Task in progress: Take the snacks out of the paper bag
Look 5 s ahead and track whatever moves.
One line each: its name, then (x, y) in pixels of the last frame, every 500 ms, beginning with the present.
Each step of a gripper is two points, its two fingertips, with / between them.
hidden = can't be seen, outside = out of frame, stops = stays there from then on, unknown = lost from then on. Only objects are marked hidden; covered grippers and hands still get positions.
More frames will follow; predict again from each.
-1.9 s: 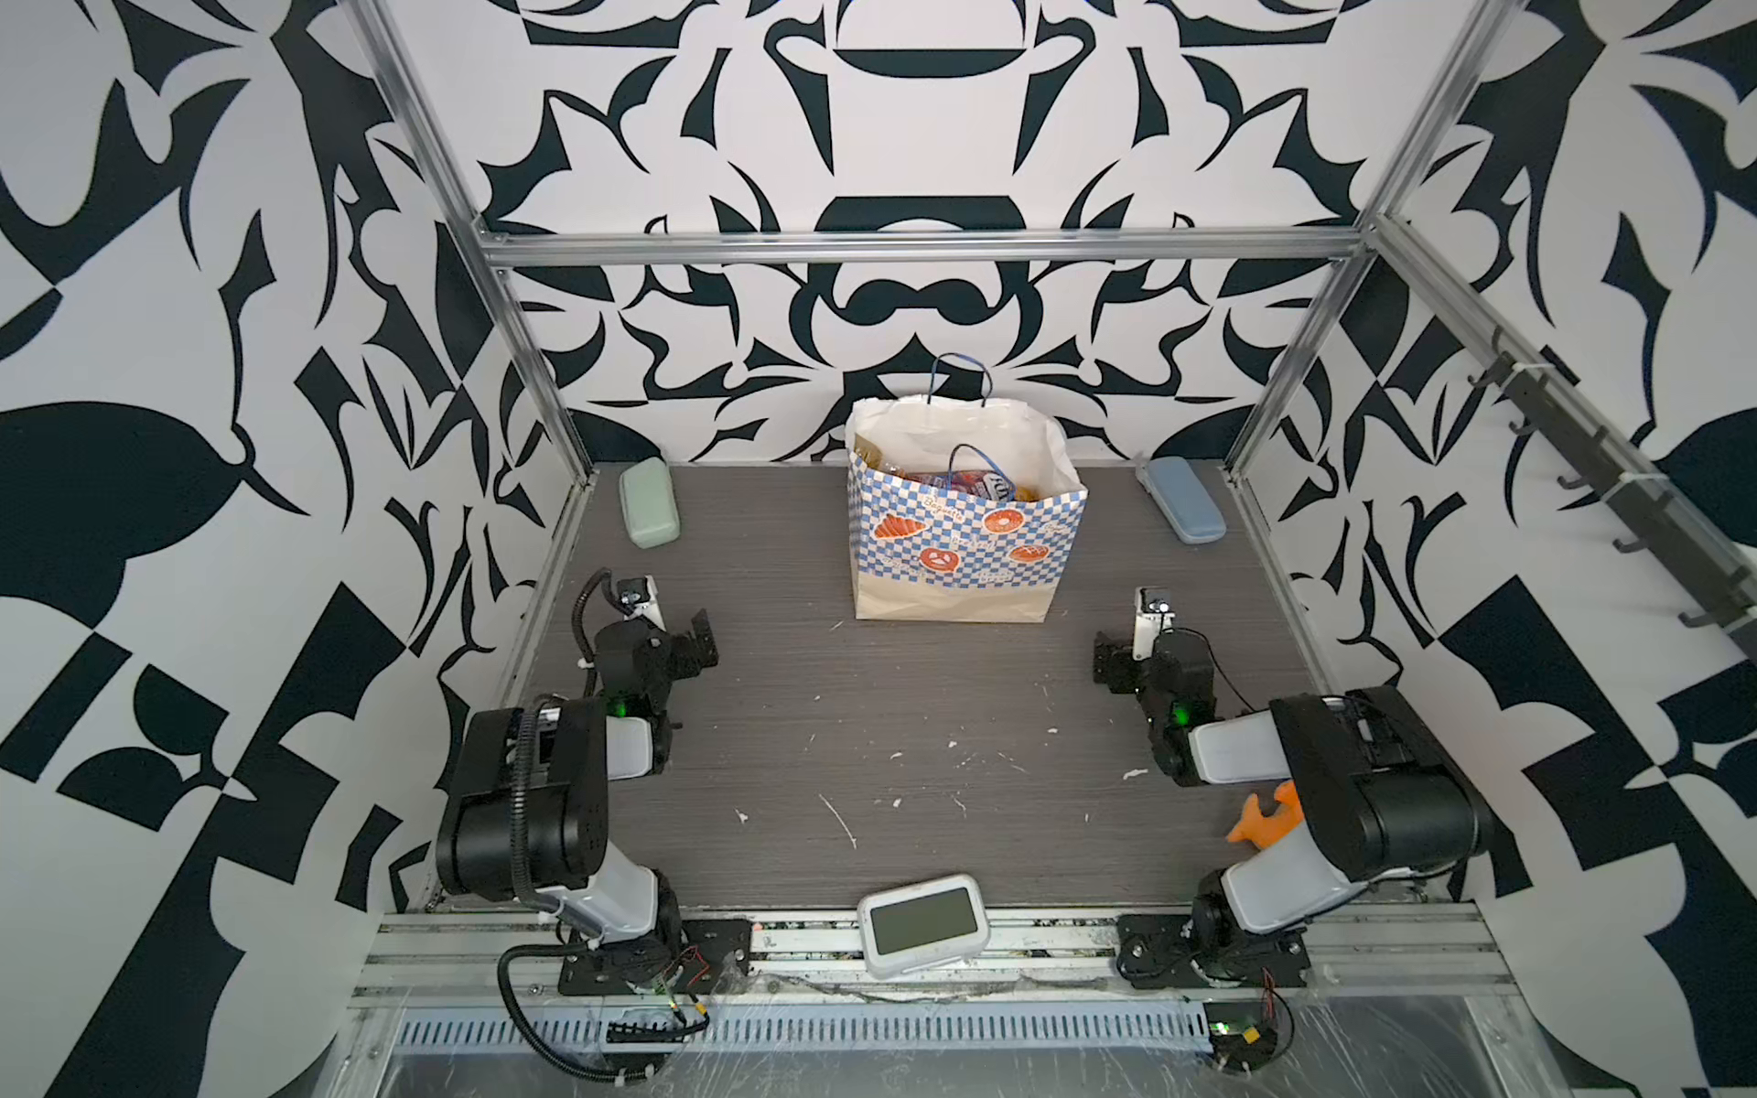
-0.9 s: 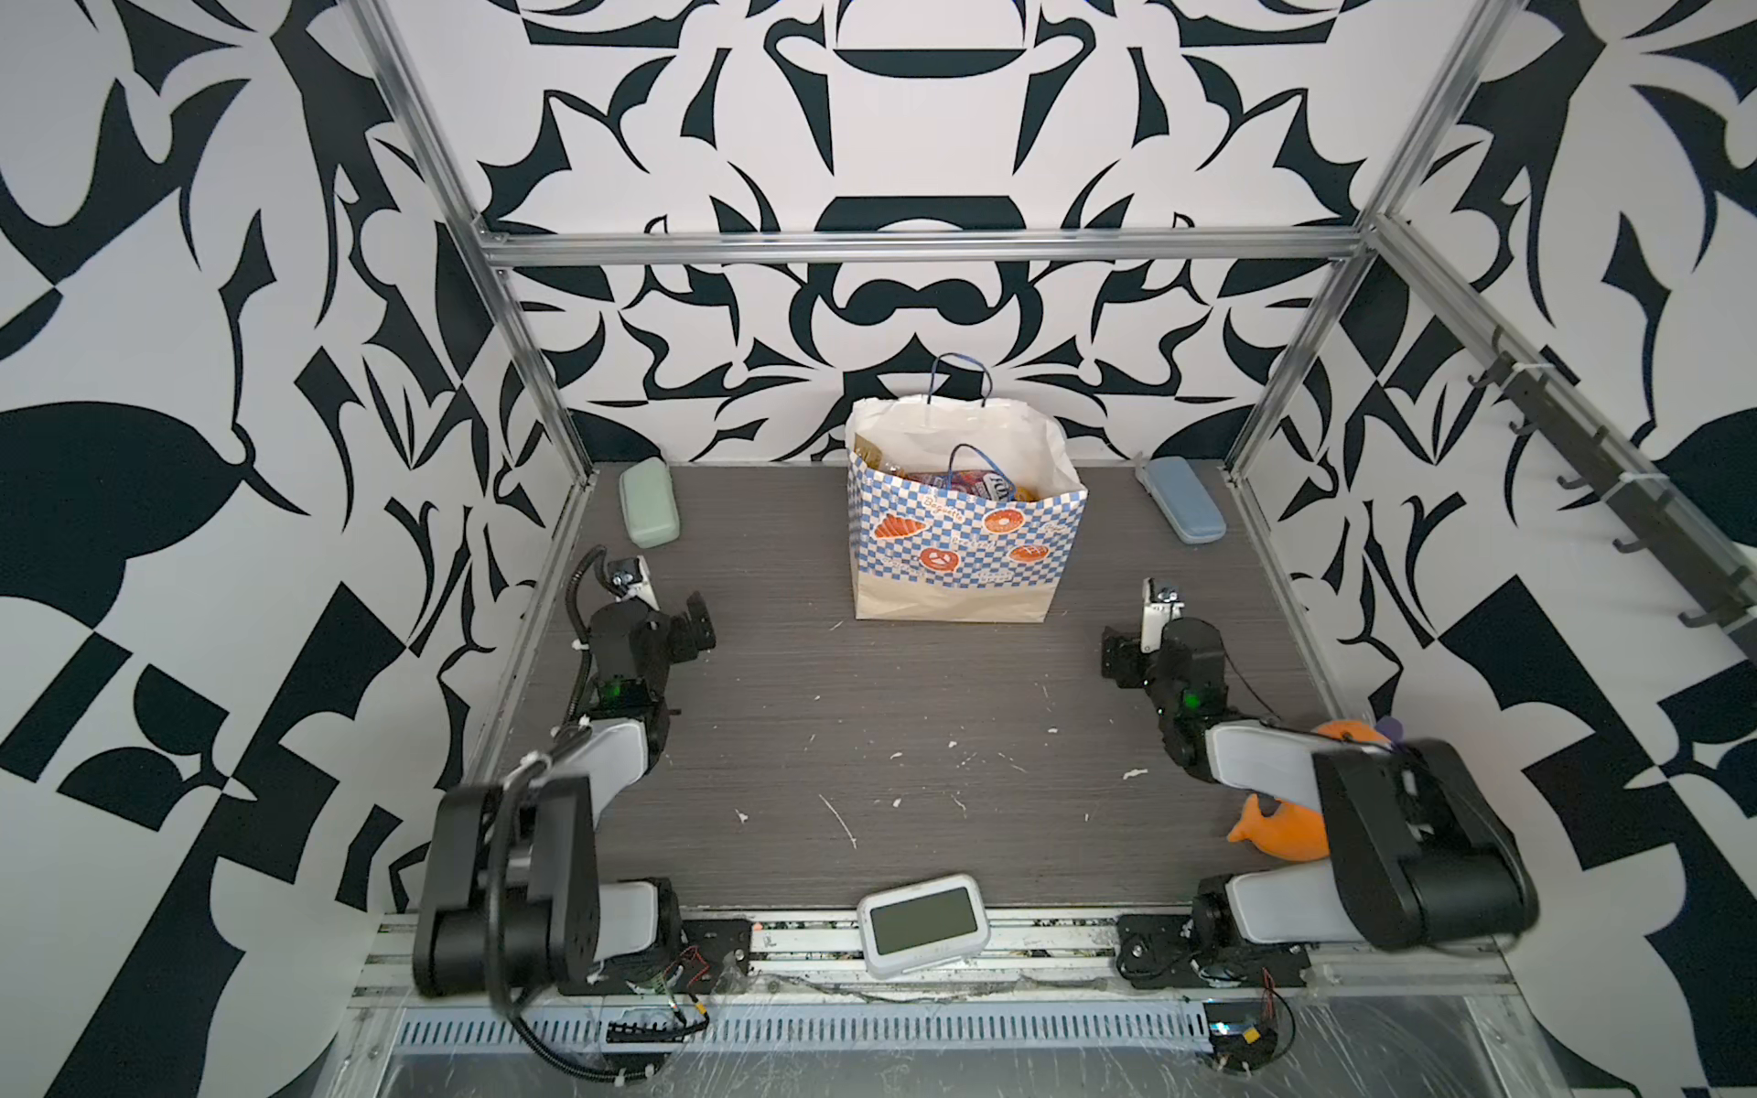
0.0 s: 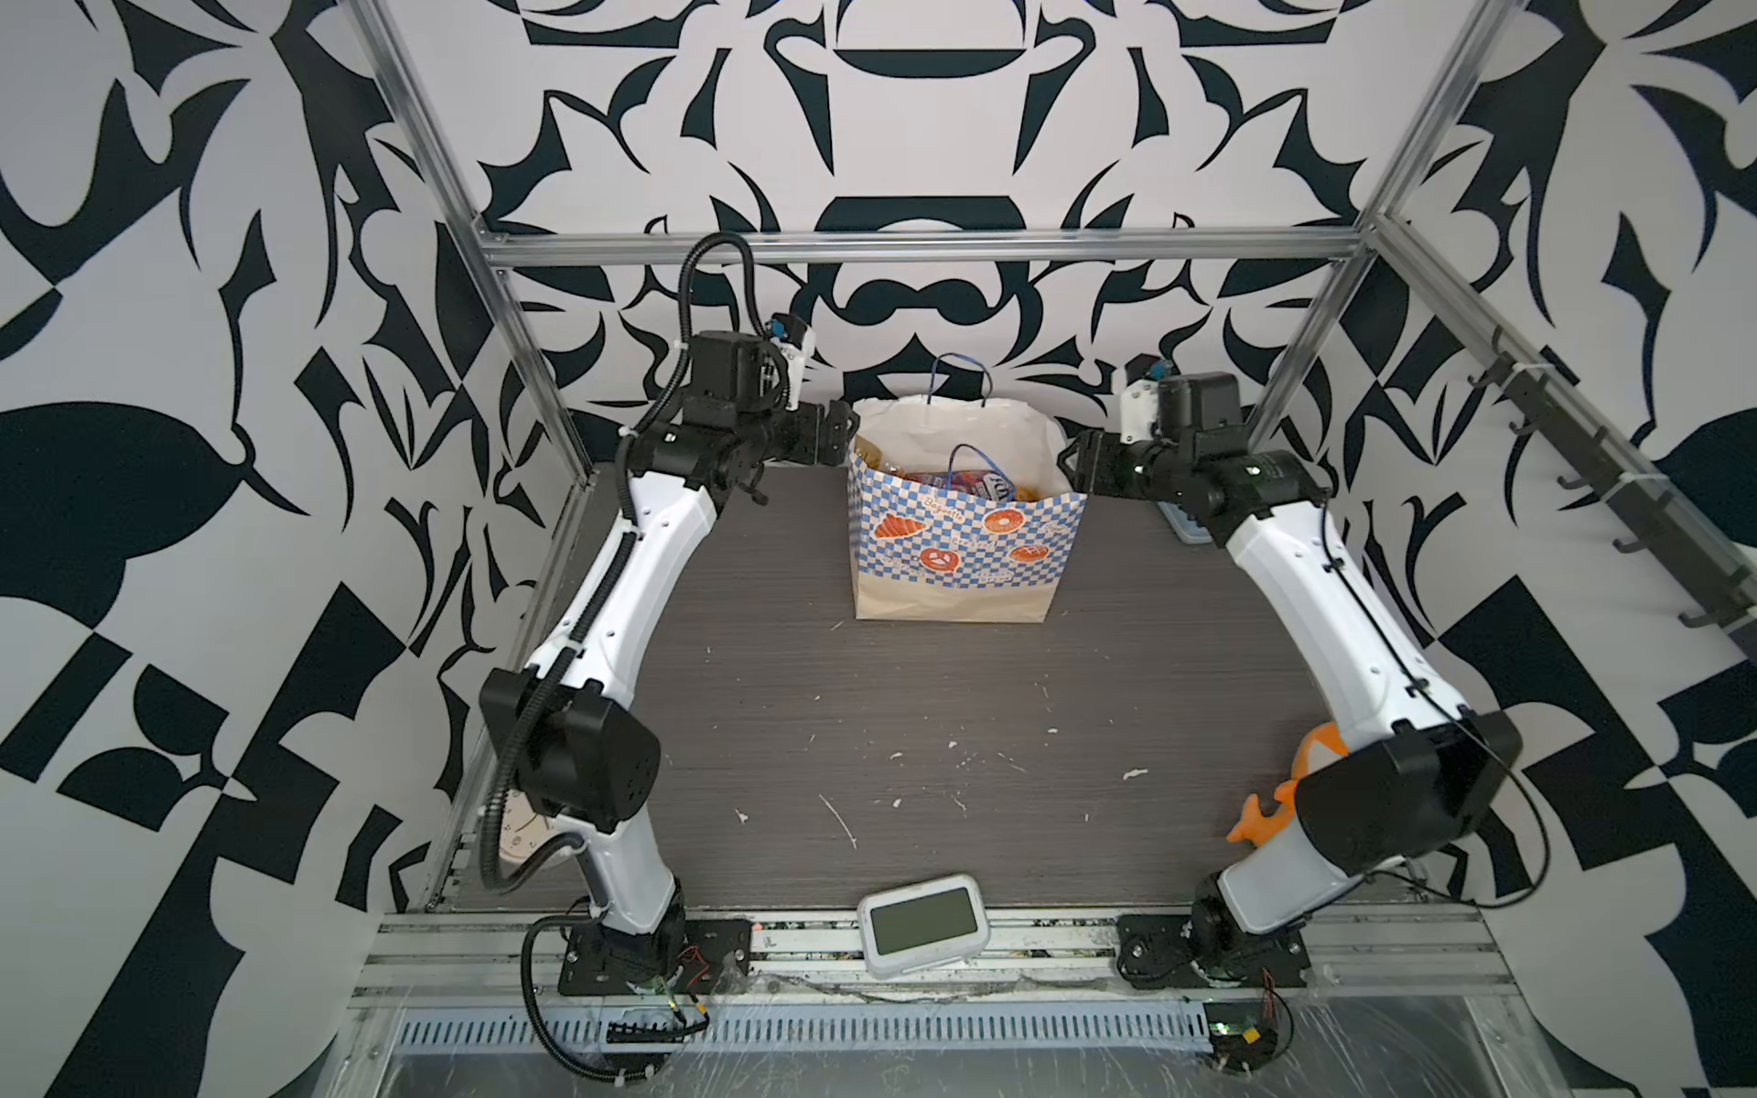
blue checkered paper bag: (961, 511) (961, 511) (953, 511) (951, 518) (957, 541) (952, 553) (951, 562) (956, 574) (957, 582) (953, 589) (950, 596)
gold and red snack bag: (933, 511) (933, 511) (931, 511) (927, 525) (933, 552) (934, 567) (940, 584) (945, 592) (944, 601) (934, 615) (925, 629)
purple Fox's candy bag: (964, 497) (964, 497) (966, 500) (951, 512) (933, 532) (936, 542) (948, 549) (949, 561) (944, 568) (936, 575) (928, 582)
yellow snack bag: (1019, 508) (1019, 508) hidden (1002, 515) (988, 522) hidden hidden (972, 552) hidden hidden (966, 560)
robot's left gripper: (796, 409)/(857, 421) (838, 405)/(891, 426) (850, 429)/(864, 434) (858, 472)/(859, 472) (861, 534)/(862, 534) (863, 533)/(864, 533) (909, 573)/(910, 573) (920, 594)/(921, 594) (891, 593)/(892, 593) (878, 613)/(878, 613) (871, 619)/(872, 620)
robot's right gripper: (1061, 457)/(1100, 462) (1036, 475)/(1054, 476) (1016, 478)/(1020, 478) (1031, 488)/(1032, 488) (1019, 490)/(1019, 490) (957, 540)/(957, 540) (987, 614)/(987, 614) (1008, 566)/(1014, 563) (914, 596)/(926, 590) (923, 674)/(934, 667) (951, 671)/(964, 665)

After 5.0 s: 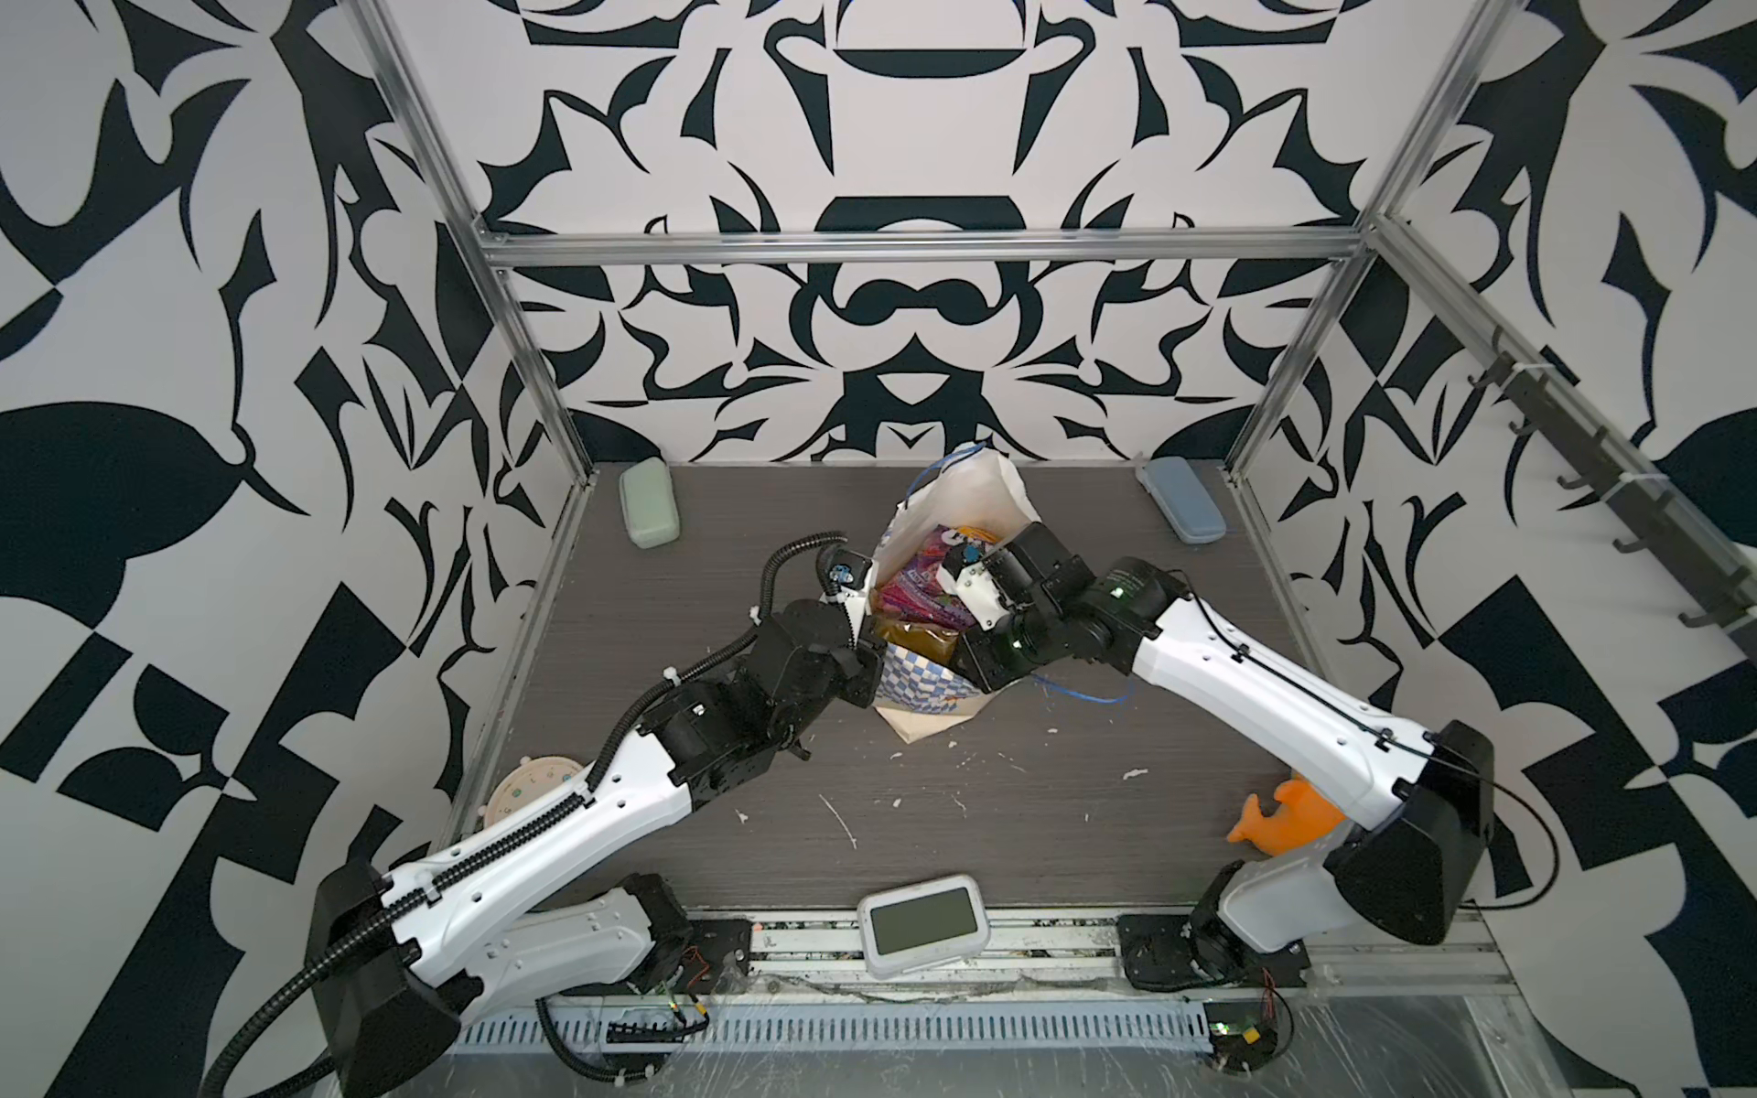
robot's left gripper: (871, 619)/(872, 620) (868, 610)/(868, 611) (865, 603)/(866, 603) (852, 592)/(852, 592) stops
robot's right gripper: (951, 671)/(964, 665) (898, 611)/(929, 593) (889, 619)/(909, 607) (888, 607)/(888, 607) (875, 553)/(876, 553) (866, 580)/(901, 557) (855, 632)/(891, 607) (862, 621)/(872, 614) (881, 608)/(882, 608) (892, 592)/(893, 591) (885, 524)/(885, 524)

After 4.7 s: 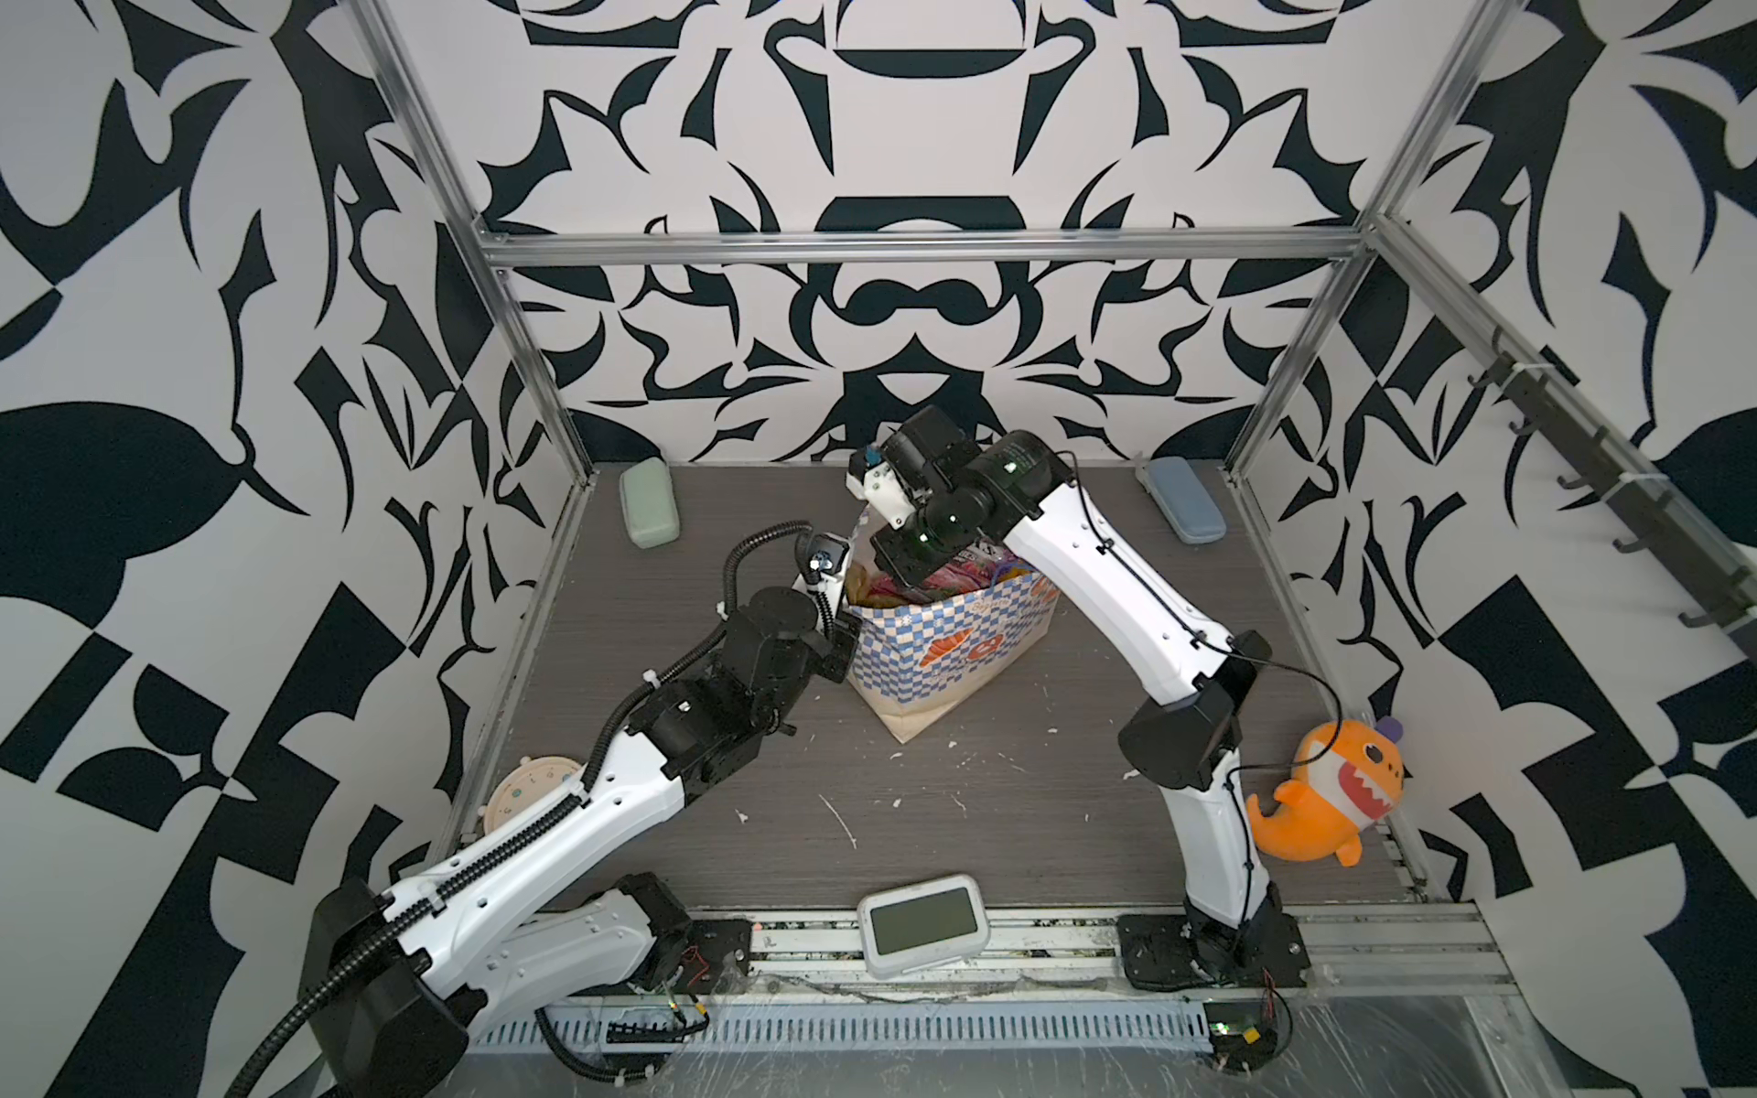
robot's left gripper: (839, 587)/(840, 587) (838, 588)/(839, 589) (836, 593)/(837, 593) (832, 595)/(833, 595) (833, 592)/(833, 593) (801, 562)/(837, 574) (788, 558)/(836, 572) stops
robot's right gripper: (887, 568)/(887, 567) (878, 543)/(894, 533) (849, 625)/(884, 599) (860, 614)/(866, 610) (892, 589)/(893, 589) (898, 569)/(899, 569) (894, 565)/(894, 564) (889, 474)/(889, 474) (863, 596)/(908, 564) (845, 619)/(882, 588) (870, 597)/(871, 597)

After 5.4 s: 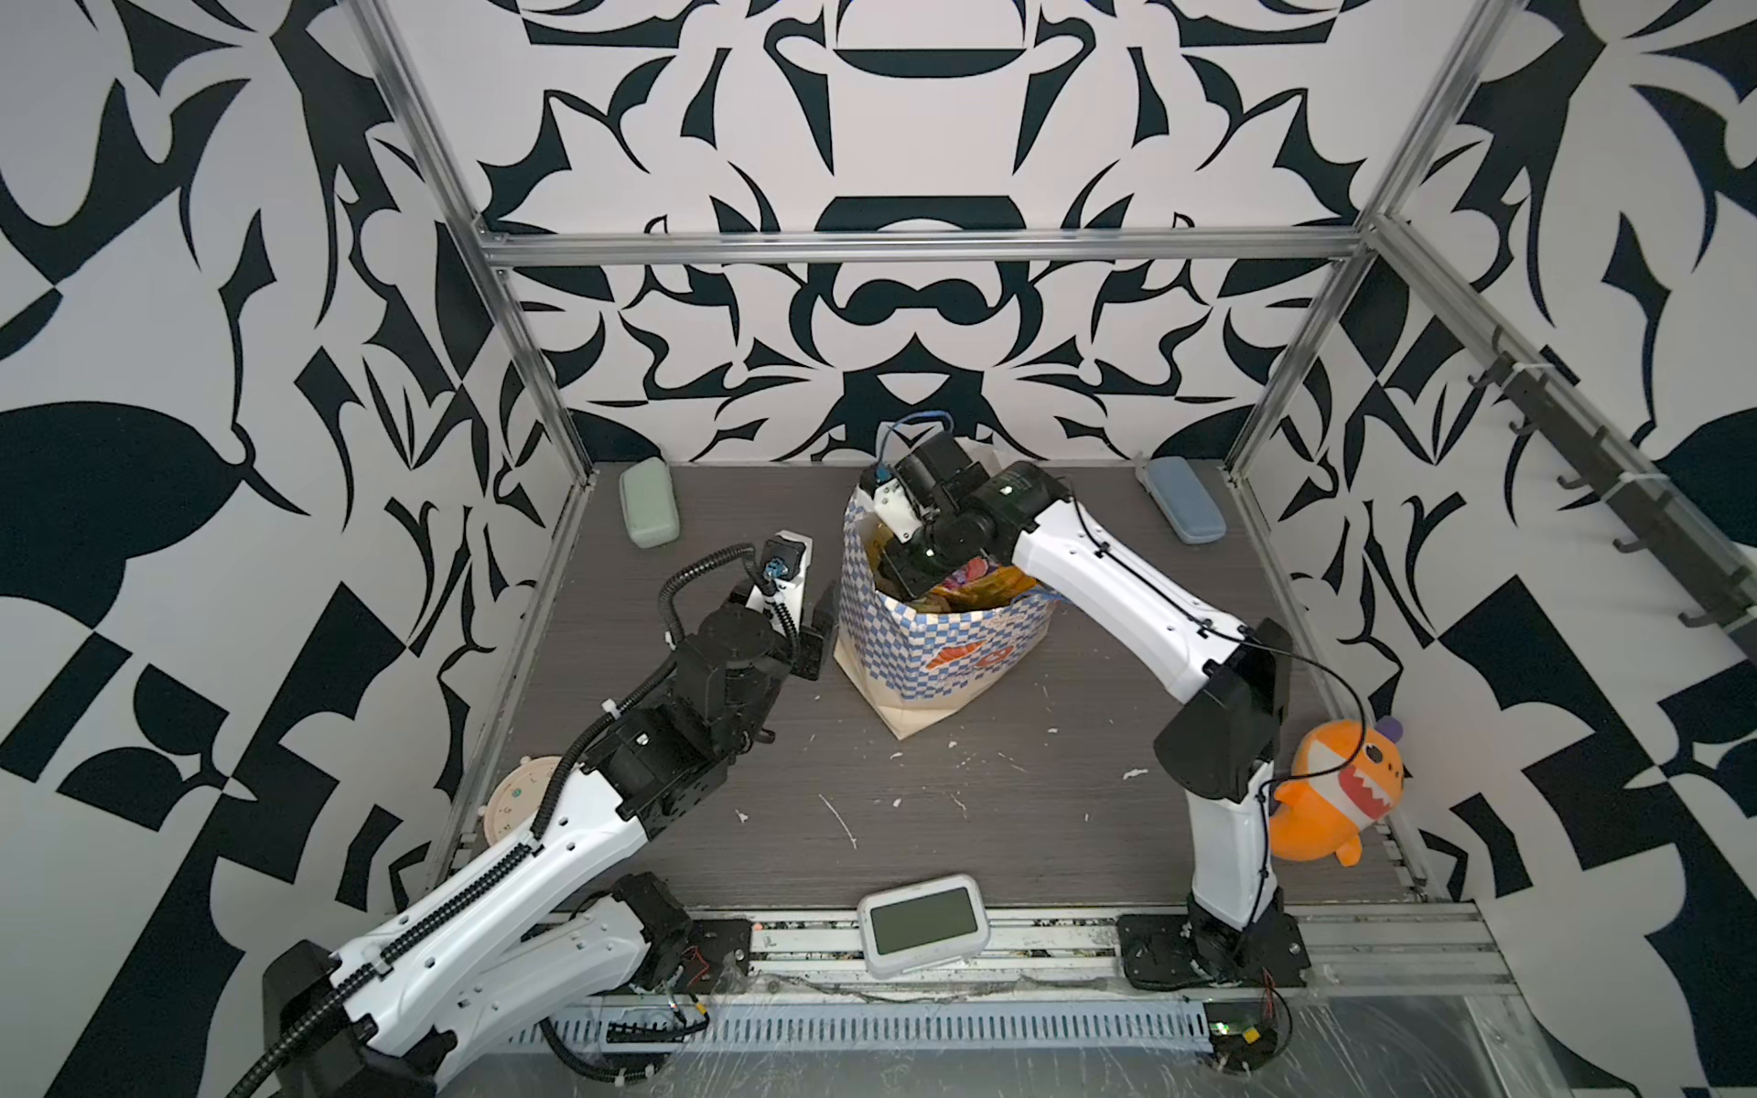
gold and red snack bag: (920, 579) (912, 553) (913, 527) (942, 486) (1022, 421) (1140, 383) (1169, 418) (1167, 480) (1154, 527) (1118, 520) (1054, 527)
robot's right gripper: (891, 574)/(892, 574) (897, 539)/(898, 539) (909, 476)/(910, 476) (950, 442)/(950, 442) (1046, 367)/(1046, 367) (1174, 308)/(1175, 308) (1203, 383)/(1203, 383) (1190, 448)/(1191, 448) (1159, 472)/(1159, 472) (1086, 430)/(1117, 437) (1110, 400)/(1142, 409)

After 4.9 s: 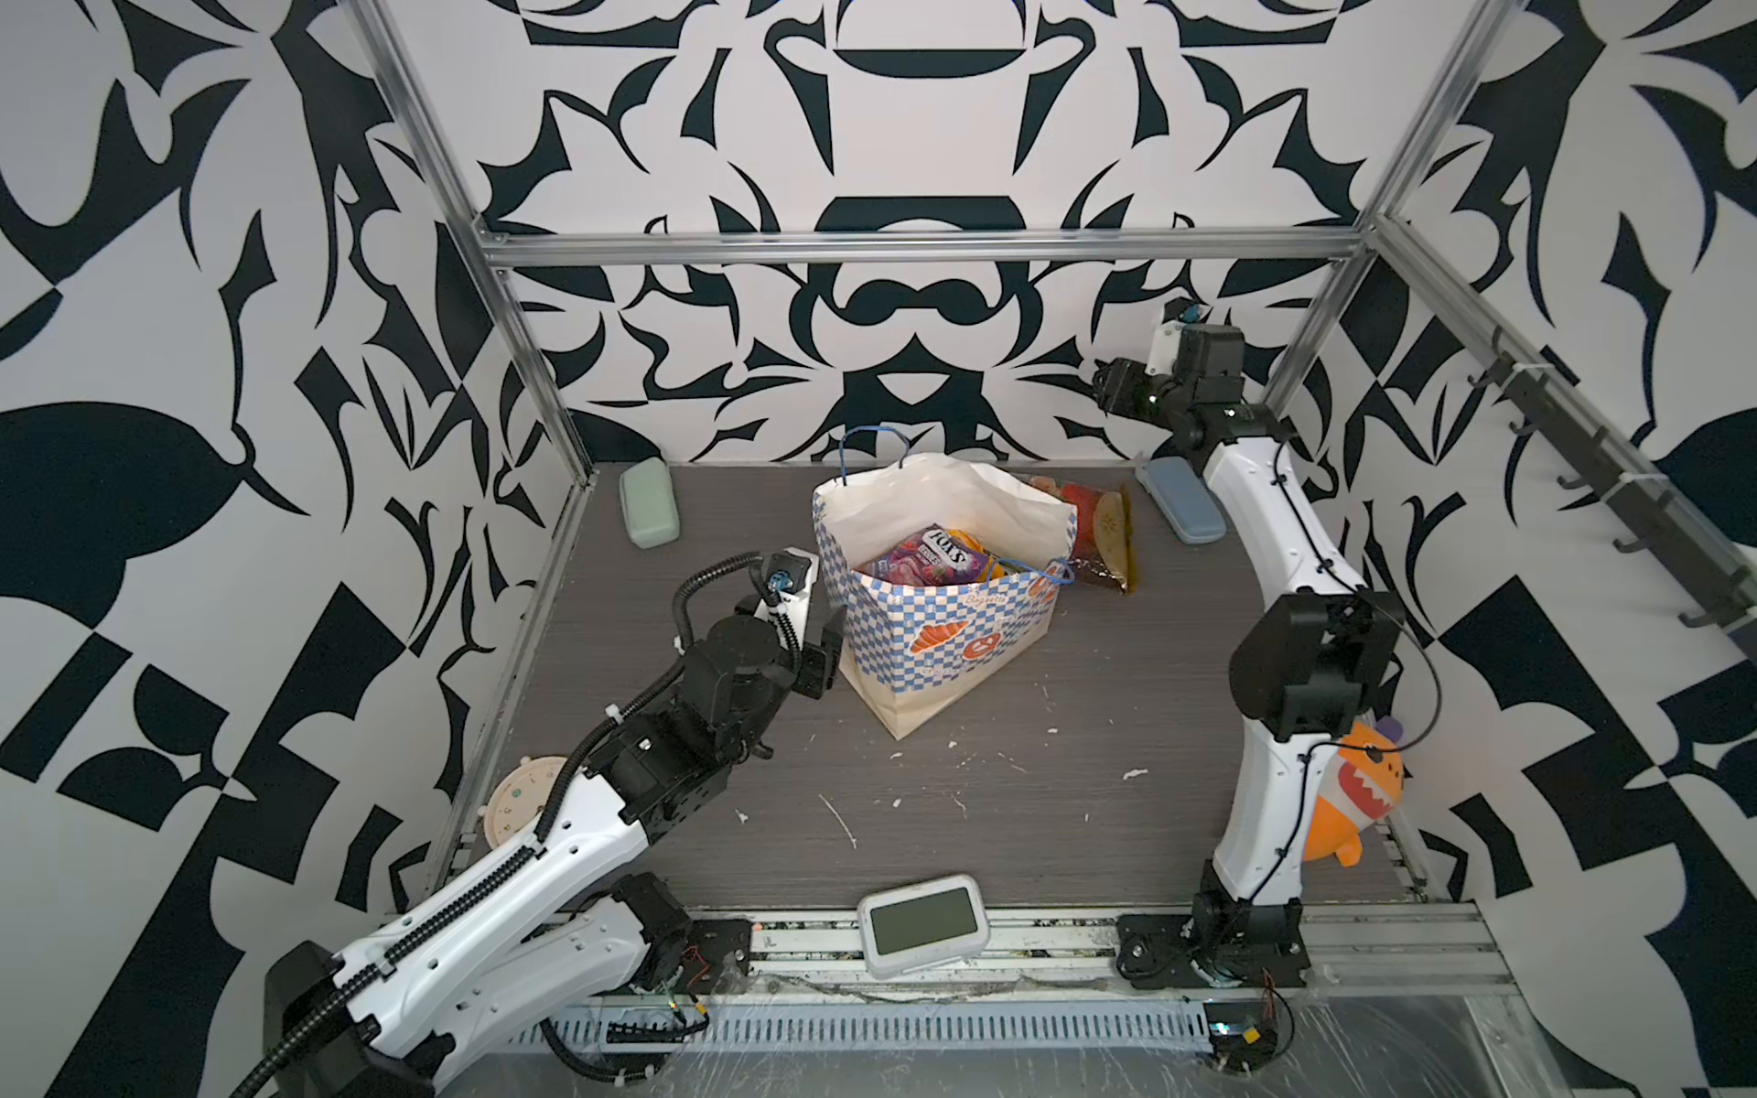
blue checkered paper bag: (942, 582) (942, 582) (942, 582) (942, 582) (937, 584) (945, 589) (926, 600) (900, 612) (884, 609) (890, 622) (903, 647)
purple Fox's candy bag: (928, 563) (928, 563) (928, 563) (928, 563) (924, 563) (929, 578) (910, 610) (884, 645) (848, 664) (855, 674) (878, 691)
yellow snack bag: (972, 568) (972, 568) (972, 568) (972, 568) (965, 568) (966, 581) (938, 607) (903, 634) (870, 631) (885, 649) (900, 662)
green Fox's candy bag: hidden hidden hidden hidden (991, 576) (1002, 590) (974, 617) (936, 648) (900, 607) (915, 597) (922, 612)
robot's left gripper: (791, 590)/(844, 609) (808, 559)/(868, 583) (826, 455)/(886, 480) (821, 473)/(875, 494) (856, 492)/(859, 494) (883, 500)/(883, 500) (873, 491)/(874, 492) (807, 476)/(808, 476) (841, 502)/(842, 502) (883, 536)/(884, 537) (884, 541)/(885, 542)
robot's right gripper: (1096, 374)/(1128, 383) (1124, 508)/(1156, 522) (1137, 451)/(1168, 461) (1065, 481)/(1097, 487) (996, 500)/(1028, 499) (976, 516)/(1006, 510) (980, 632)/(1005, 624) (833, 635)/(853, 621) (866, 613)/(889, 599) (925, 619)/(959, 603) (930, 609)/(963, 593)

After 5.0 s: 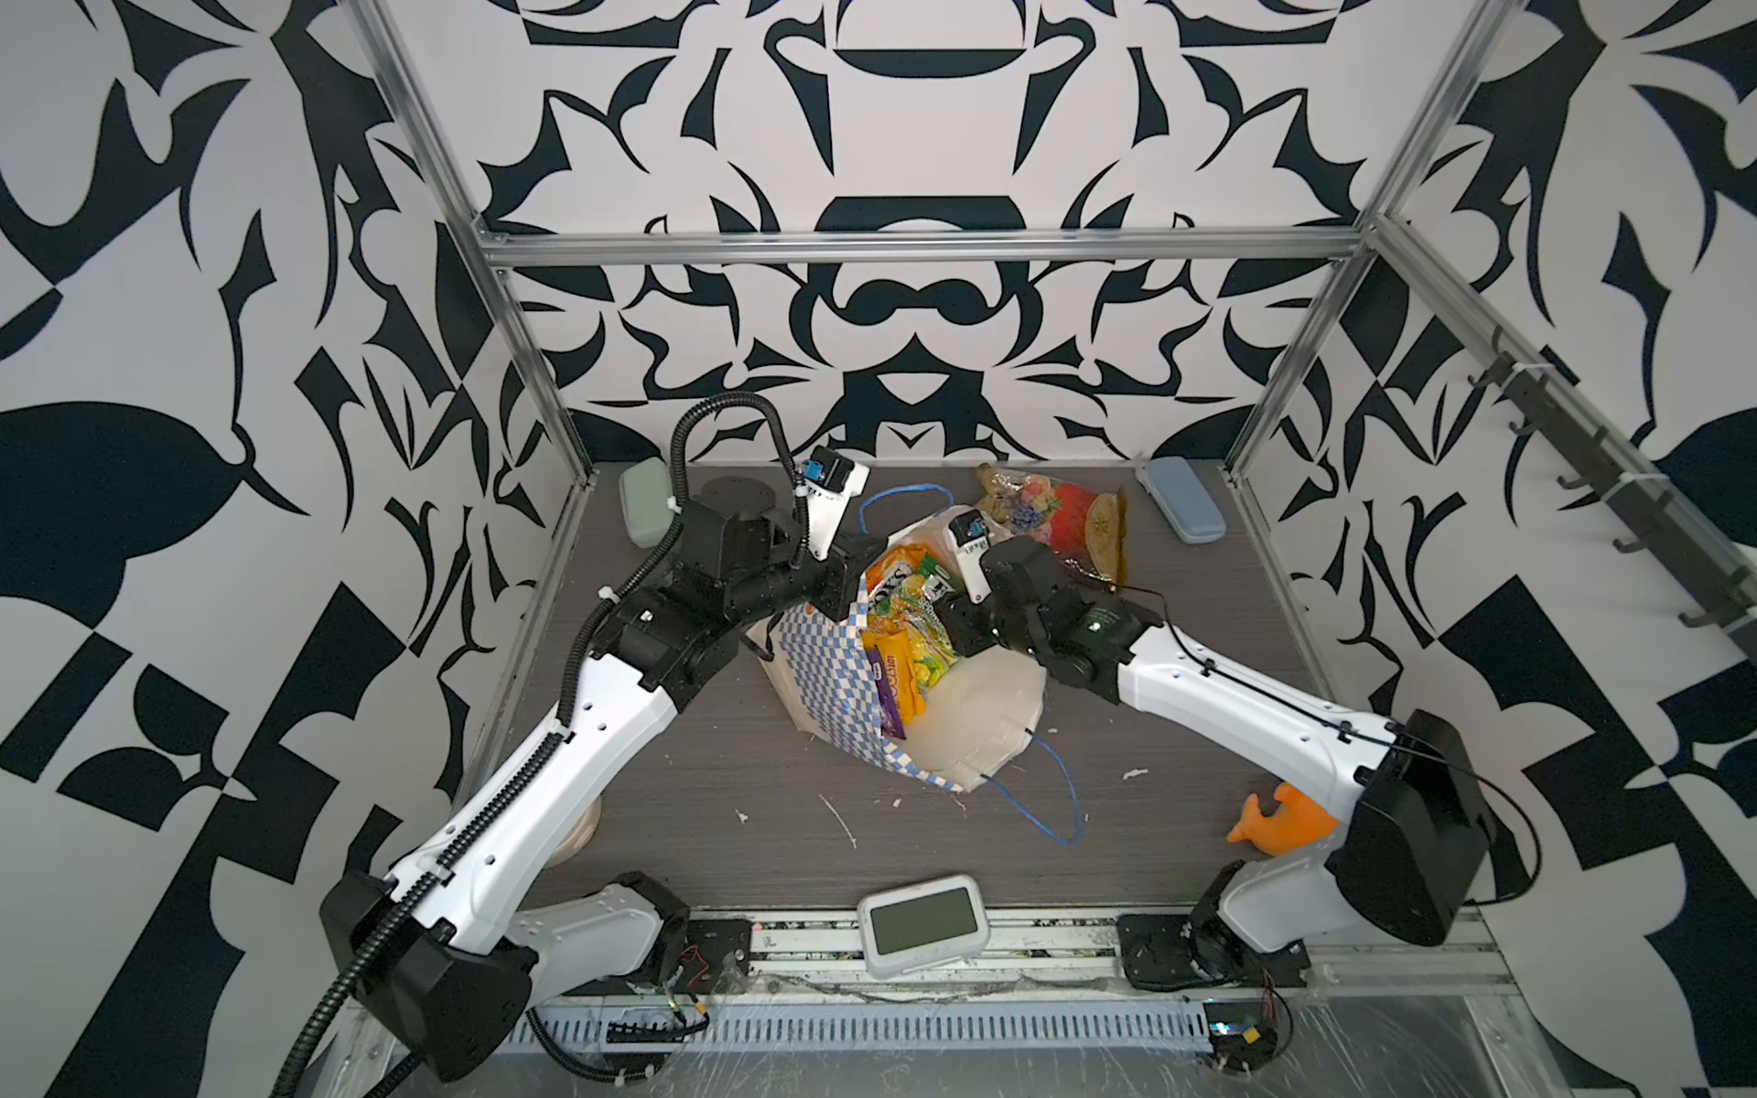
blue checkered paper bag: (903, 648) (903, 643) (901, 632) (890, 619) (881, 617) (887, 618) (887, 618) (884, 615) (880, 617) (889, 626) (898, 633)
purple Fox's candy bag: (878, 692) (873, 687) (860, 682) (846, 671) (839, 663) (849, 659) (859, 656) (852, 661) hidden hidden hidden
yellow snack bag: (900, 662) (893, 662) (888, 655) (883, 651) (887, 638) (907, 609) (921, 596) (905, 593) (897, 627) (899, 647) (896, 659)
robot's left gripper: (884, 542)/(885, 543) (880, 536)/(881, 537) (876, 540)/(877, 541) (866, 533)/(867, 533) (849, 533)/(850, 534) (842, 530)/(843, 530) (838, 532)/(839, 532) (830, 529)/(831, 530) (798, 527)/(799, 528) (834, 552)/(836, 552) (882, 566)/(882, 567)
robot's right gripper: (932, 607)/(966, 592) (889, 645)/(917, 628) (873, 647)/(881, 643) (882, 642)/(882, 642) (900, 621)/(900, 621) (913, 573)/(913, 573) (920, 559)/(920, 559) (913, 538)/(913, 538) (917, 486)/(917, 486) (905, 564)/(925, 549) (877, 728)/(898, 696)

